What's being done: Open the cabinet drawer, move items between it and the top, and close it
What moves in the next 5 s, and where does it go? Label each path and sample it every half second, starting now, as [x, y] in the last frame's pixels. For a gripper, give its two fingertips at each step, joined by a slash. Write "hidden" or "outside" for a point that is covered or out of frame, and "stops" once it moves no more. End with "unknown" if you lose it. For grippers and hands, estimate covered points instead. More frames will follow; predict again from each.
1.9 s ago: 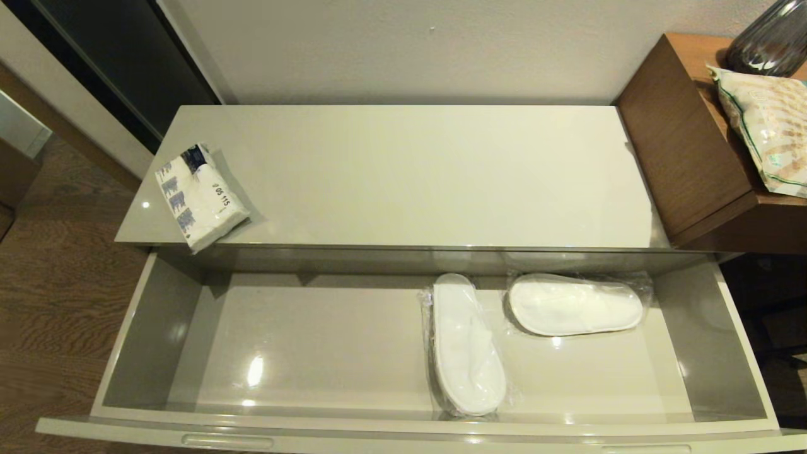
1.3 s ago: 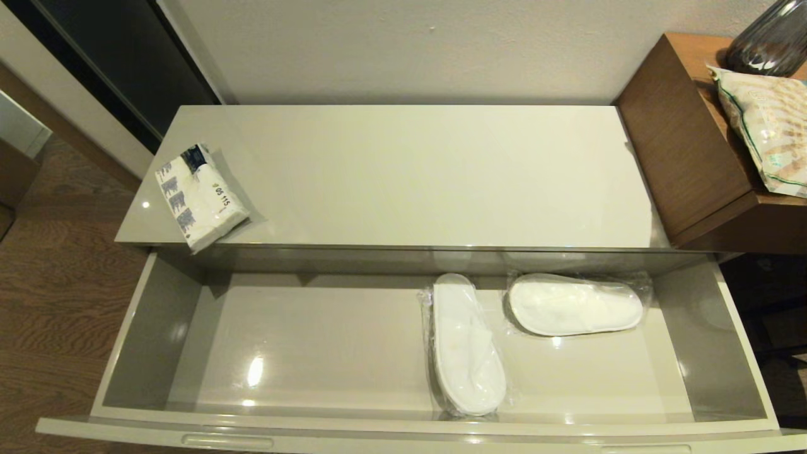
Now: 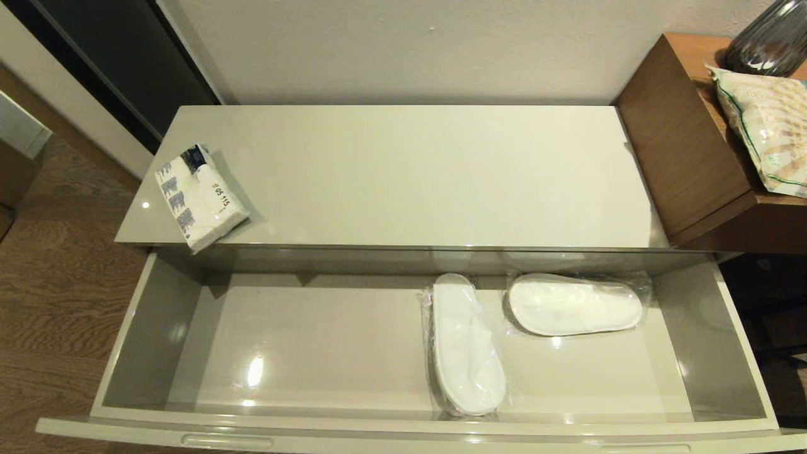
right gripper: outside outside [701, 320]/[707, 328] [654, 359]/[662, 366] [600, 338]/[608, 344] [649, 334]/[657, 340] [640, 303]/[649, 309] [547, 293]/[555, 298] [516, 336]/[534, 337] [495, 362]/[543, 359] [464, 367]/[527, 366]

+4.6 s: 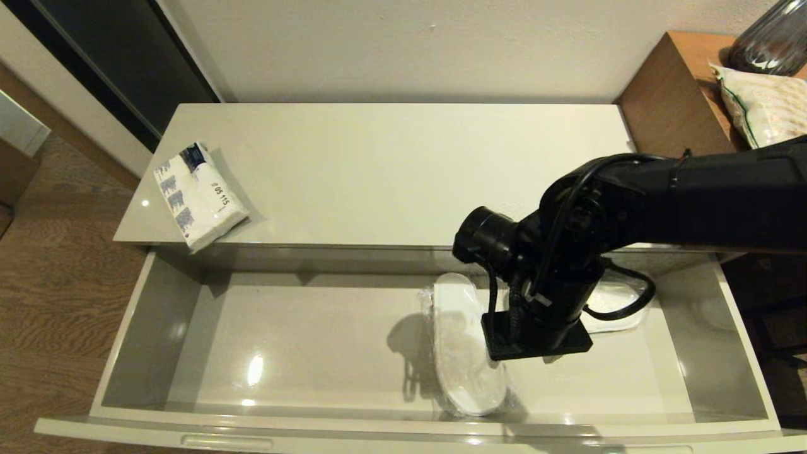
white slippers in plastic wrap: [465, 346] [465, 346] [465, 346] [465, 345] [468, 344] [474, 337] [483, 325] [521, 295] [590, 242] [660, 189] [644, 166]
right gripper: [492, 366]/[547, 362] [458, 367]/[522, 367] [434, 374]/[499, 369] [439, 371]/[494, 366] [456, 367]/[486, 363] [473, 360]/[488, 357] [488, 349]/[503, 345] [528, 319]/[542, 315] [594, 268]/[608, 263] [660, 216]/[674, 212] [642, 191]/[655, 186]

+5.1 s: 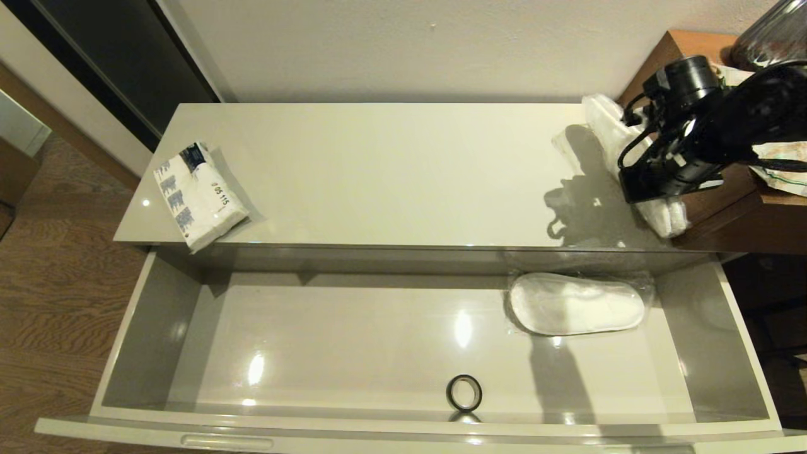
white slippers in plastic wrap: [636, 165] [623, 168] [617, 173] [612, 179] stops
right gripper: [634, 189]/[647, 184] [623, 193]/[638, 187] [622, 202]/[670, 197] [672, 218]/[738, 216] [763, 271]/[805, 276] [792, 344]/[806, 353] outside outside outside outside outside

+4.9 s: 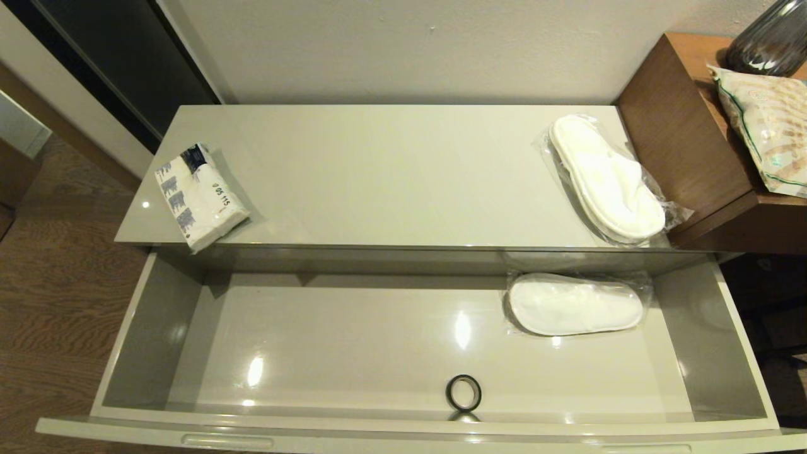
left gripper: outside outside outside outside outside outside outside outside [139, 221]/[119, 237] [174, 211]/[150, 229] [209, 201]/[181, 220]

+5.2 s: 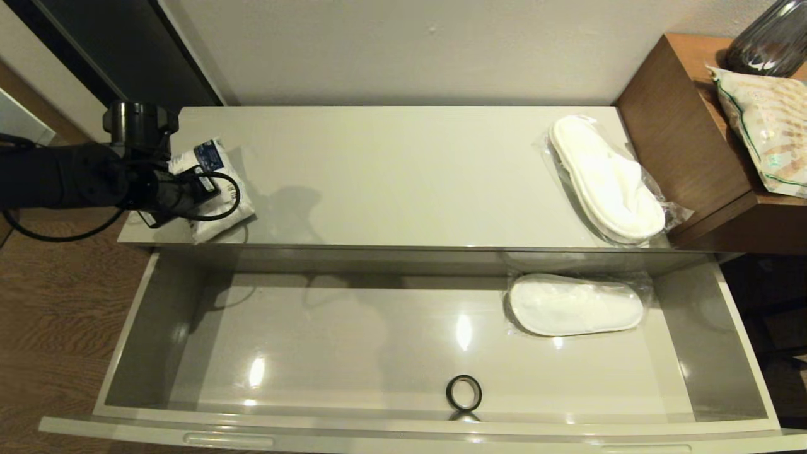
white and blue tissue pack: [208, 190] [218, 192] [217, 194] [221, 205] [225, 219] [226, 202] [233, 210] [244, 251] [274, 336] [255, 336] [227, 323]
left gripper: [223, 197]/[193, 217] [226, 197]/[203, 215] [225, 200]/[210, 212] [226, 211]/[215, 221] [228, 222]/[217, 231] [223, 201]/[214, 210] [227, 203]/[220, 212] [242, 234]/[235, 243] [274, 325]/[264, 331] [262, 328]/[253, 333] [243, 316]/[235, 322]

